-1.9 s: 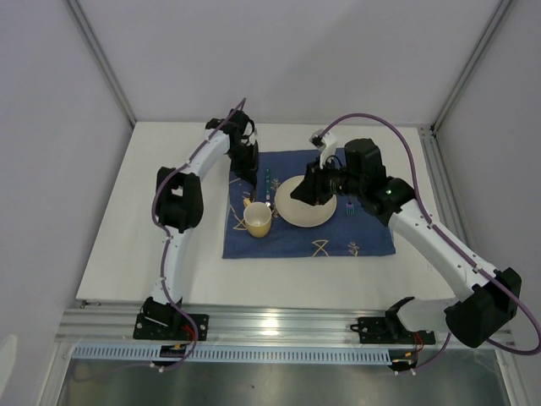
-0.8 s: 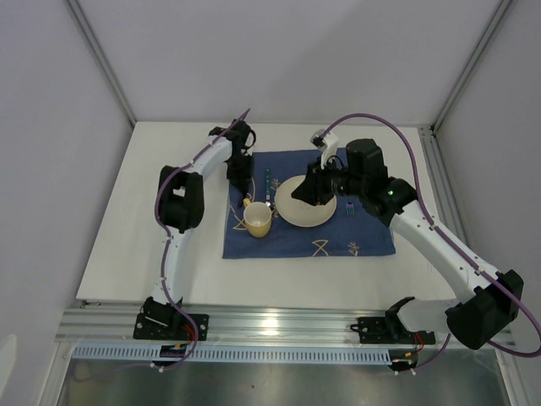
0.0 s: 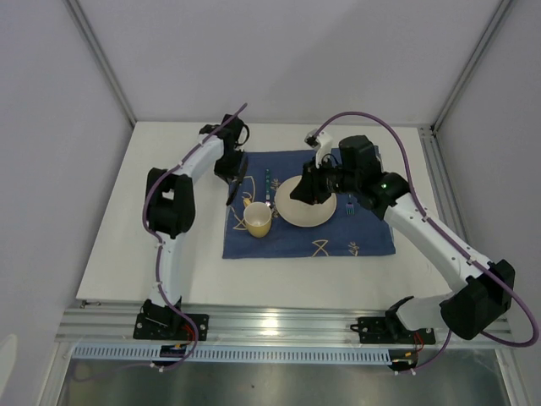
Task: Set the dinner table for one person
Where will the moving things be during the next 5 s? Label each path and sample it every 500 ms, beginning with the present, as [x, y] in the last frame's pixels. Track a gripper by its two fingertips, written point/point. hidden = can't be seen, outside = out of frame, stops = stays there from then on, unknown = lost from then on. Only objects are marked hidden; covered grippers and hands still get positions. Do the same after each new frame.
robot's left gripper: [229, 183]/[229, 183] [228, 172]/[236, 169] [235, 199]/[239, 195] [241, 197]/[242, 191] [244, 193]/[243, 184] [240, 209]/[237, 186] [211, 176]/[210, 149] [197, 144]/[220, 129] [218, 180]/[229, 179] [231, 201]/[242, 202] [227, 188]/[237, 189]
robot's right gripper: [291, 195]/[294, 192] [286, 197]/[289, 195] [285, 198]/[288, 195] [285, 199]/[288, 196] [287, 197]/[291, 194] [291, 200]/[295, 197] [293, 201]/[296, 198] [292, 204]/[296, 202] stops

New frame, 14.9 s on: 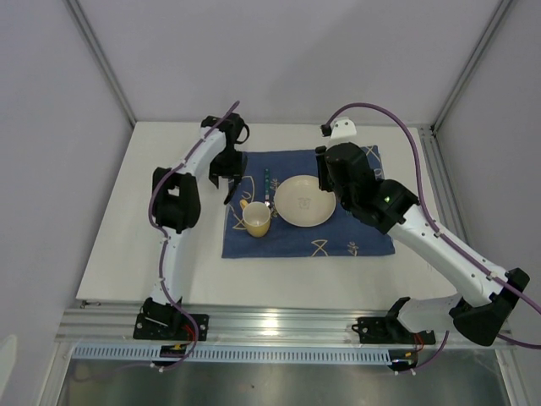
robot's left gripper: [219, 188]/[234, 188] [228, 199]/[240, 198] [226, 200]/[234, 197] [231, 210]/[236, 207] [232, 202]/[232, 202] [228, 199]/[228, 199] [218, 193]/[218, 193] [217, 203]/[217, 203] [219, 192]/[219, 192] [219, 196]/[219, 196] [223, 192]/[223, 192]
robot's right gripper: [322, 167]/[331, 165] [319, 168]/[328, 166] [316, 169]/[325, 167] [314, 168]/[323, 166] [314, 168]/[323, 166] [313, 168]/[323, 166] [316, 166]/[326, 164] [316, 165]/[326, 163] [311, 166]/[320, 164] stops

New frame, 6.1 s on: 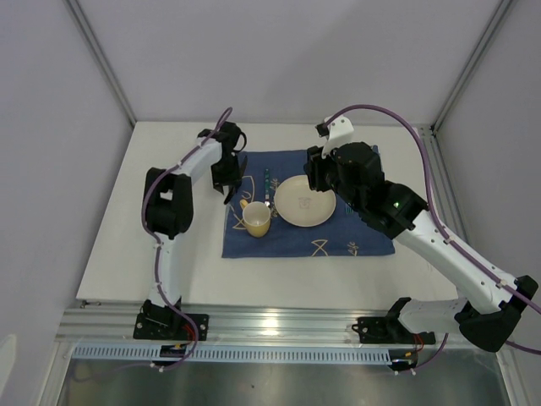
robot's left gripper: [225, 193]/[236, 192] [231, 197]/[233, 197] [220, 197]/[220, 197] [209, 192]/[226, 184] [193, 215]/[203, 195] [209, 219]/[210, 195] [227, 208]/[228, 184] [216, 214]/[219, 189] [222, 208]/[224, 183] [225, 195]/[225, 189] [225, 202]/[229, 183]

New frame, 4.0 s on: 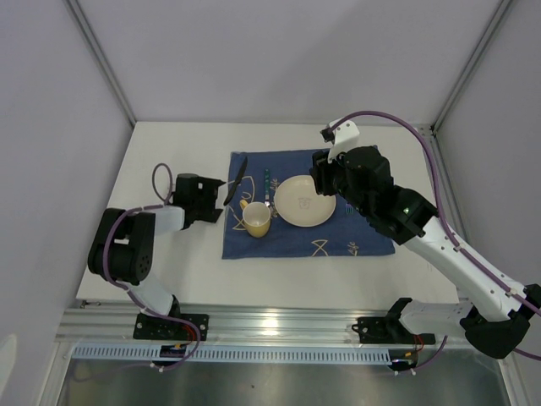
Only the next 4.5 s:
robot's left gripper: [222, 208]/[224, 183] [225, 195]/[225, 189] [225, 202]/[229, 183] [228, 188]/[229, 187] [212, 167]/[231, 149] [194, 168]/[221, 157] [174, 185]/[204, 172] [172, 199]/[203, 190] [171, 210]/[203, 203] [171, 216]/[202, 211]
robot's right gripper: [311, 169]/[324, 164] [312, 169]/[324, 164] [313, 168]/[326, 163] [317, 165]/[331, 160] [313, 163]/[323, 159] [292, 159]/[315, 155] [265, 150]/[277, 150] [237, 153]/[251, 155] [230, 178]/[244, 181] [226, 178]/[239, 181]

